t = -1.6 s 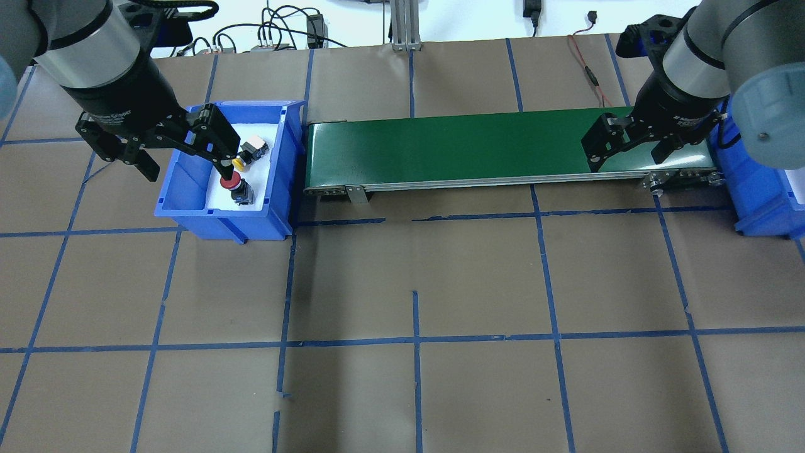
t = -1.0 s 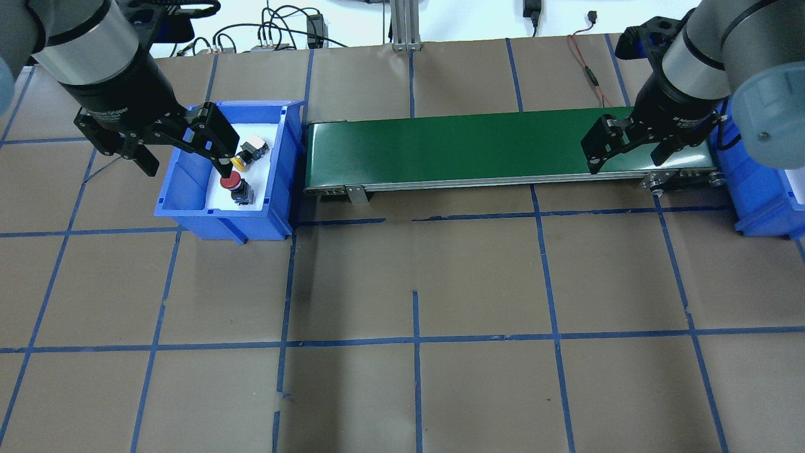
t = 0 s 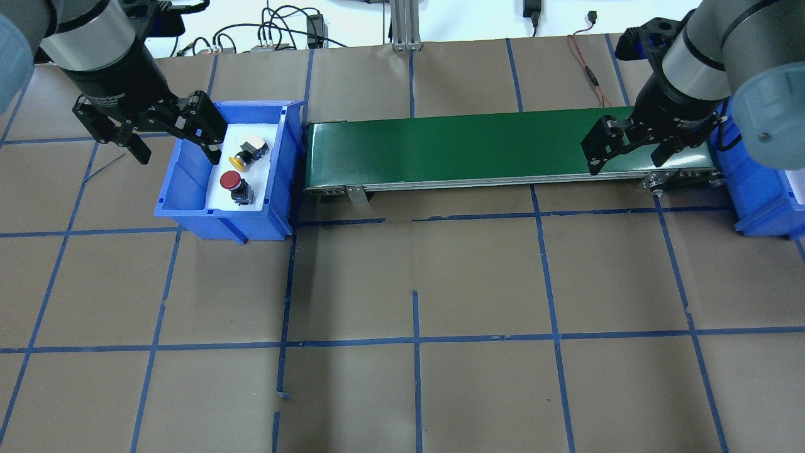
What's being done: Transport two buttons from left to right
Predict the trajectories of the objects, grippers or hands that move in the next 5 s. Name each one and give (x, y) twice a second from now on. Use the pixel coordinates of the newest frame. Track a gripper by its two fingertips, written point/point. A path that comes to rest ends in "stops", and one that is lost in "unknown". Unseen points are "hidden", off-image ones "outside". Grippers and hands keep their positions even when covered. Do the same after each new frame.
red push button: (235, 187) (235, 187) (235, 187) (235, 187) (235, 187) (235, 187) (235, 187) (235, 187) (231, 178) (228, 160) (262, 149)
robot's left gripper: (152, 161)/(217, 161) (166, 158)/(228, 158) (181, 134)/(237, 135) (199, 154)/(249, 153) (208, 165)/(255, 164) (209, 177)/(254, 175) (213, 187)/(255, 184) (222, 191)/(256, 188) (231, 183)/(247, 181) (215, 162)/(233, 160) (230, 138)/(250, 136)

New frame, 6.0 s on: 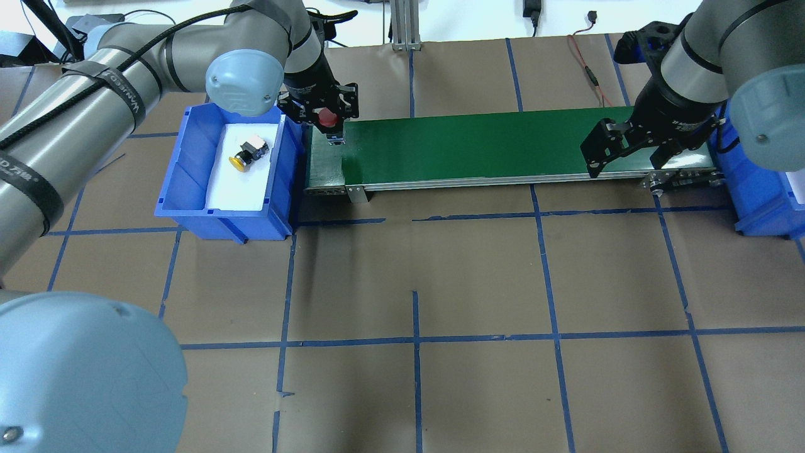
red push button: (331, 126) (335, 134) (336, 137) (337, 138) (345, 138) (351, 138) (358, 138) (365, 138) (372, 138) (379, 137) (385, 137)
robot's left gripper: (325, 130)/(342, 128) (328, 138)/(345, 136) (330, 141)/(346, 139) (325, 138)/(351, 135) (301, 122)/(349, 115) (237, 116)/(284, 114) (227, 117)/(269, 122) (225, 128)/(263, 135) (226, 135)/(262, 147) (232, 144)/(265, 157) (238, 140)/(268, 154)

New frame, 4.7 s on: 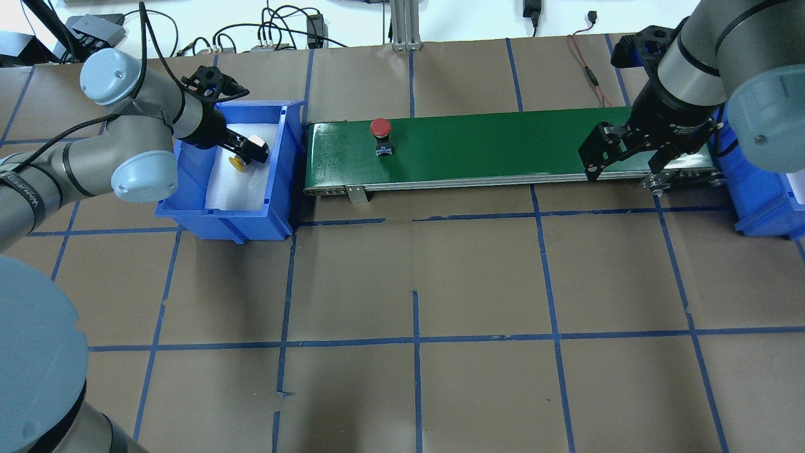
red push button: (381, 137) (388, 137) (396, 136) (403, 136) (410, 136) (416, 136) (423, 135) (430, 135) (437, 135) (444, 134) (451, 133)
yellow push button: (249, 152) (249, 152) (249, 152) (249, 152) (248, 152) (247, 151) (245, 152) (254, 139) (273, 129) (306, 125) (317, 125)
robot's left gripper: (234, 143)/(265, 157) (240, 140)/(270, 154) (238, 132)/(267, 146) (234, 143)/(263, 157) (236, 148)/(262, 160) (240, 148)/(256, 155) (238, 151)/(254, 156) (242, 145)/(259, 147) (265, 124)/(284, 125) (311, 127)/(332, 126) (307, 123)/(328, 121)
robot's right gripper: (591, 178)/(649, 170) (593, 189)/(651, 182) (582, 162)/(641, 153) (519, 125)/(576, 113) (493, 117)/(549, 108) (454, 111)/(508, 105) (439, 118)/(491, 112) (430, 125)/(480, 119) (433, 136)/(480, 131) stops

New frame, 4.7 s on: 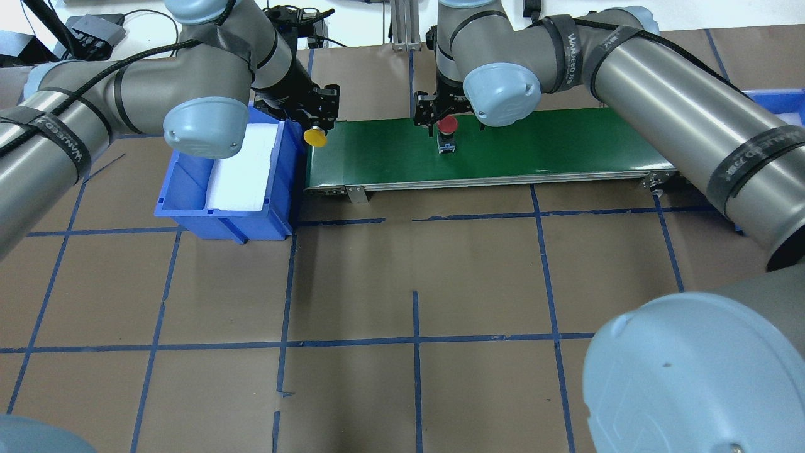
red push button: (447, 133) (454, 133) (460, 133) (468, 128) (499, 110) (615, 90) (760, 91) (775, 125) (790, 160) (803, 187) (803, 187)
yellow push button: (316, 125) (318, 127) (326, 133) (329, 140) (330, 145) (330, 146) (330, 146) (333, 149) (337, 152) (340, 155) (348, 154)
robot's left gripper: (311, 125)/(331, 123) (310, 124)/(330, 122) (319, 133)/(339, 130) (323, 142)/(342, 139) (321, 143)/(341, 140) (322, 145)/(341, 142) (322, 144)/(341, 141) (323, 148)/(342, 145) (313, 148)/(347, 144) (289, 137)/(337, 130) (206, 162)/(269, 161)
robot's right gripper: (434, 134)/(480, 128) (441, 133)/(486, 128) (451, 130)/(491, 126) (462, 128)/(482, 126) (491, 109)/(512, 107) (606, 82)/(630, 80) (756, 88)/(780, 82) outside outside outside outside

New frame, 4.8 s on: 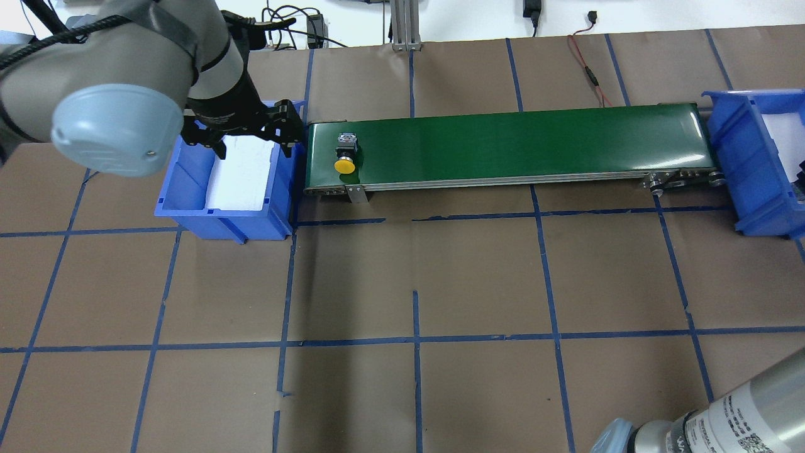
yellow push button: (346, 154) (353, 154) (359, 153) (366, 152) (373, 152) (379, 152) (386, 152) (393, 151) (400, 151) (407, 151) (413, 150)
robot's left gripper: (232, 153)/(291, 151) (174, 169)/(240, 170) (162, 167)/(229, 165) (196, 158)/(259, 161) (177, 172)/(243, 175) (183, 174)/(247, 177) (179, 172)/(245, 175) (163, 178)/(229, 178) (165, 176)/(230, 176) (175, 173)/(240, 172) (177, 175)/(243, 174)
robot's right gripper: outside outside (787, 103)/outside (663, 101)/(722, 95) (589, 139)/(645, 141) (584, 143)/(640, 146) (582, 146)/(637, 149) (581, 153)/(636, 157) (575, 168)/(630, 175) (568, 175)/(624, 181) (566, 168)/(622, 173)

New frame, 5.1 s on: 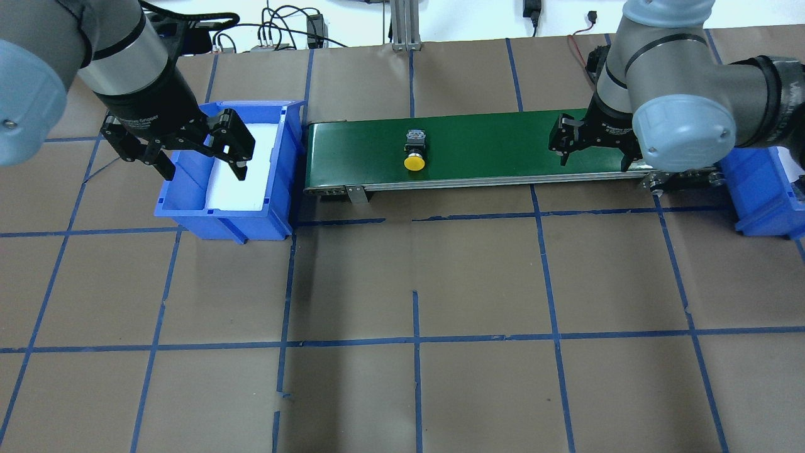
yellow push button: (415, 150) (422, 150) (429, 150) (437, 150) (444, 148) (451, 148) (464, 146) (479, 144) (497, 138) (574, 109) (732, 99)
robot's right gripper: (566, 162)/(621, 168) (561, 155)/(616, 161) (531, 132)/(585, 140) (490, 115)/(540, 123) (459, 109)/(506, 118) (443, 121)/(489, 129) (440, 145)/(485, 146) (449, 150)/(490, 148) (483, 140)/(502, 139) (550, 112)/(572, 109) (716, 102)/(739, 96)

